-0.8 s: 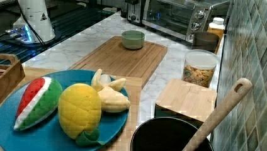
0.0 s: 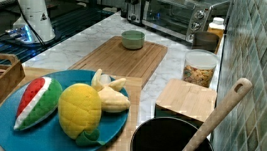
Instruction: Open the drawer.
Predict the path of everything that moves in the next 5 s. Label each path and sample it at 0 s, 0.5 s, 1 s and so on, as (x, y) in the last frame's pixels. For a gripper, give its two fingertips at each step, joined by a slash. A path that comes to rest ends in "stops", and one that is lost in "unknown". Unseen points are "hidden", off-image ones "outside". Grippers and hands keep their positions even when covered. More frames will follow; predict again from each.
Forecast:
black robot gripper: outside outside (120, 31)/(129, 26) (103, 46)/(112, 39) (85, 61)/(96, 53) (83, 66)/(95, 56) (82, 71)/(95, 62) (82, 79)/(95, 69) (82, 80)/(95, 71) (83, 79)/(94, 71) (86, 71)/(96, 65)

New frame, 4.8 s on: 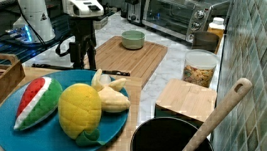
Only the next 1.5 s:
wooden drawer with black handle: (75, 88) (80, 75) (85, 65) (87, 61)
black robot gripper: (83, 78)/(93, 71) (91, 61)/(100, 56) (97, 50)/(106, 46) (99, 48)/(110, 43)

